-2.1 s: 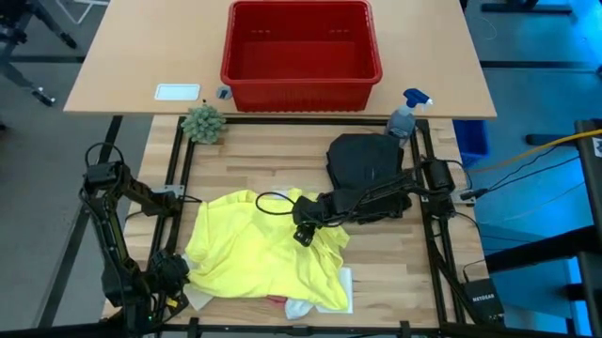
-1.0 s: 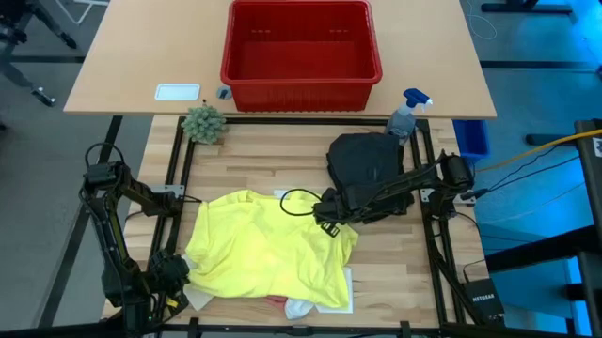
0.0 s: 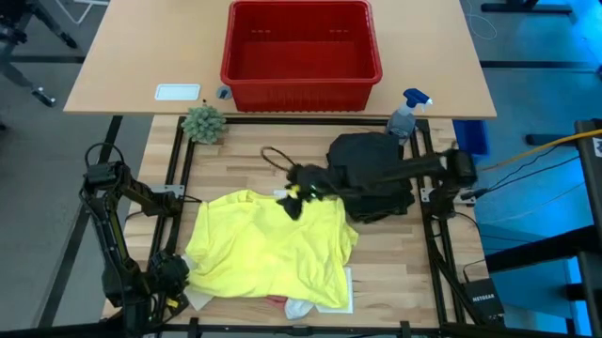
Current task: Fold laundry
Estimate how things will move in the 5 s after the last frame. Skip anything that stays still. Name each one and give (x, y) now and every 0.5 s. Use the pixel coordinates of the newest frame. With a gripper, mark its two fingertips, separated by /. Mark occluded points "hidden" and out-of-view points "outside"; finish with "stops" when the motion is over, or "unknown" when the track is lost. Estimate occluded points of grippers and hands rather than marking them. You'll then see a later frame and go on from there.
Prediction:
yellow shirt: (271, 246) (272, 246) (274, 246) (278, 245) (281, 245) (289, 244) (304, 247) stops
robot's left gripper: (188, 280)/(189, 283) (192, 281)/(194, 284) (201, 277)/(201, 277) (213, 259)/(213, 259) (226, 253)/(226, 253) (243, 233)/(243, 233) (280, 227)/(280, 227) (278, 233)/(278, 233) (326, 265)/(326, 265) (334, 286)/(334, 288) (341, 279)/(338, 291)
robot's right gripper: (279, 204)/(287, 191) (262, 209)/(266, 197) (263, 257)/(265, 240) (271, 228)/(276, 219) (265, 235)/(265, 235) (270, 258)/(270, 258) (281, 264)/(281, 263) (308, 245)/(312, 239) (344, 232)/(349, 228) (350, 236)/(355, 232) (352, 231)/(355, 227)

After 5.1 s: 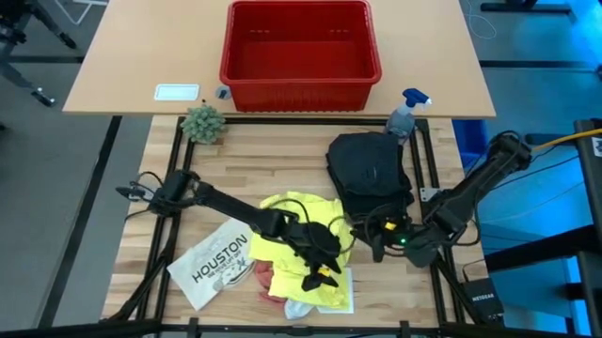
robot's left gripper: (340, 276)/(337, 288) (278, 237)/(278, 250) (223, 207)/(226, 219) (215, 204)/(217, 216) (212, 205)/(214, 217) (212, 205)/(214, 217) stops
robot's right gripper: (352, 231)/(355, 227) (320, 242)/(323, 235) (267, 234)/(271, 227) (258, 235)/(262, 229) (259, 228)/(259, 228) (266, 220)/(266, 220) (312, 197)/(312, 197) (342, 194)/(342, 194) (342, 202)/(343, 201) (299, 208)/(309, 198) (290, 218)/(299, 209)

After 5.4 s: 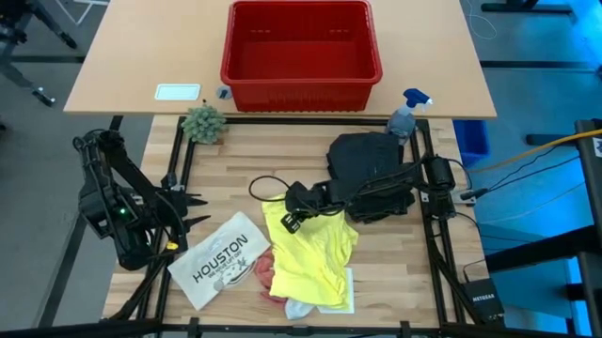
yellow shirt: (309, 248) (309, 248) (309, 248) (309, 248) (309, 248) (308, 248) (294, 247) (285, 247) stops
pinkish red cloth: (276, 275) (276, 275) (276, 275) (276, 275) (275, 275) (273, 274) (258, 268) (247, 264) stops
plain white cloth: (317, 287) (317, 287) (317, 287) (317, 287) (316, 287) (313, 287) (291, 285) (277, 284) stops
robot's left gripper: (208, 203)/(210, 215) (208, 203)/(210, 215) (221, 224)/(221, 236) (257, 266)/(253, 279) (281, 282)/(273, 296) (286, 270)/(282, 279) (253, 254)/(253, 254) (248, 242)/(248, 242) (236, 253)/(236, 253) stops
robot's right gripper: (293, 211)/(294, 211) (285, 219)/(288, 215) (283, 209)/(293, 199) (313, 198)/(323, 188) (324, 202)/(334, 191) (328, 200)/(338, 190) (321, 206)/(331, 196) (302, 267)/(305, 253) (287, 244)/(294, 234) (293, 246)/(299, 236) (295, 244)/(295, 243)

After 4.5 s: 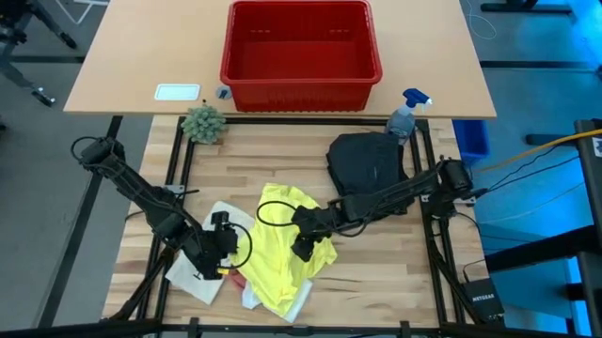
yellow shirt: (285, 247) (285, 247) (284, 247) (283, 249) (283, 249) (283, 249) (284, 247) (284, 238) (282, 234) (283, 232) (287, 229)
robot's left gripper: (238, 250)/(238, 250) (238, 249)/(238, 249) (236, 251)/(236, 251) (234, 254)/(234, 254) (236, 252)/(236, 252) (239, 247)/(239, 247) (239, 247)/(239, 247) (249, 225)/(249, 225) (242, 225)/(242, 225) (247, 219)/(247, 219) (259, 197)/(259, 197)
robot's right gripper: (293, 246)/(299, 236) (295, 244)/(295, 243) (317, 254)/(317, 254) (313, 264)/(316, 259) (282, 302)/(287, 284) (269, 308)/(275, 289) (278, 298)/(278, 298) (285, 274)/(285, 274) (283, 274)/(283, 274) (289, 264)/(291, 262) (298, 244)/(298, 244)

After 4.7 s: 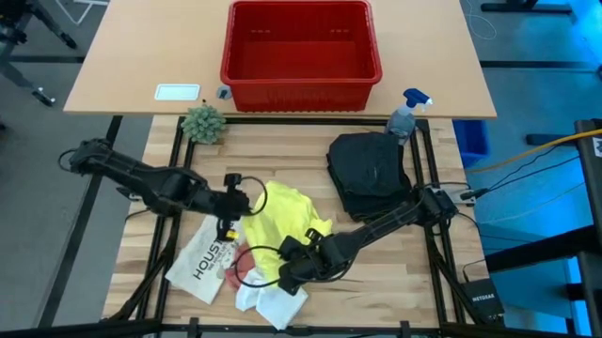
yellow shirt: (284, 231) (289, 227) (294, 220) (299, 215) (301, 214) (300, 213) (300, 213) (300, 212) (299, 208) (297, 204) (291, 204)
robot's left gripper: (253, 211)/(253, 211) (262, 195)/(262, 195) (275, 182)/(275, 182) (285, 182)/(285, 182) (277, 170)/(278, 176) (268, 190)/(267, 194) (274, 205)/(274, 205) (278, 208)/(278, 208) (274, 209)/(274, 209) (273, 210)/(273, 210) (260, 216)/(260, 216)
robot's right gripper: (289, 260)/(290, 259) (297, 237)/(297, 237) (307, 211)/(307, 211) (318, 207)/(319, 206) (314, 202)/(323, 194) (305, 218)/(310, 212) (297, 214)/(297, 214) (298, 207)/(298, 207) (307, 178)/(307, 178) (312, 205)/(312, 205) (329, 202)/(329, 202)

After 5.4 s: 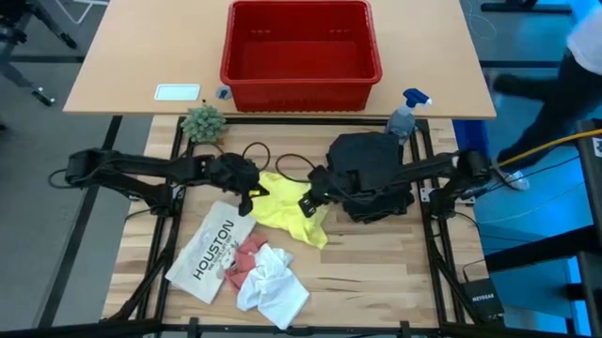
yellow shirt: (289, 206) (288, 206) (288, 204) (288, 205) (291, 204) (297, 202) (293, 196) (287, 193) stops
robot's left gripper: (269, 194)/(269, 194) (273, 184)/(273, 184) (260, 181)/(260, 181) (250, 185)/(253, 190) (260, 196)/(265, 200) (275, 189)/(275, 189) (268, 174)/(268, 174) (268, 180)/(268, 180) (268, 183)/(268, 183) (268, 183)/(268, 183) (273, 186)/(273, 186)
robot's right gripper: (306, 195)/(306, 195) (314, 201)/(314, 201) (304, 190)/(305, 189) (299, 196)/(310, 187) (299, 199)/(310, 189) (302, 198)/(312, 188) (307, 195)/(311, 190) (280, 196)/(280, 196) (277, 192)/(277, 192) (291, 196)/(297, 189) (312, 213)/(312, 213)

